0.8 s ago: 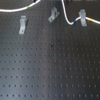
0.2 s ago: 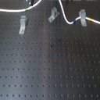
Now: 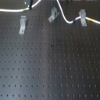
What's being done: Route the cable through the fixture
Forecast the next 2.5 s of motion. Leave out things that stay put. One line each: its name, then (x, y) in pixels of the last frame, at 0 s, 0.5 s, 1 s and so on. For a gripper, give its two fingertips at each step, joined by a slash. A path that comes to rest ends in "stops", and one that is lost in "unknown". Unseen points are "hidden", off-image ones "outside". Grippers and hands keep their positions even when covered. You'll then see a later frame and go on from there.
white cable with colored bands: (59, 4) (57, 5) (56, 6) (53, 7) (53, 8) (53, 9)
robot gripper: outside outside (52, 7)/(53, 5) (50, 8)/(51, 6) (50, 9)/(51, 8) (51, 11)/(52, 9)

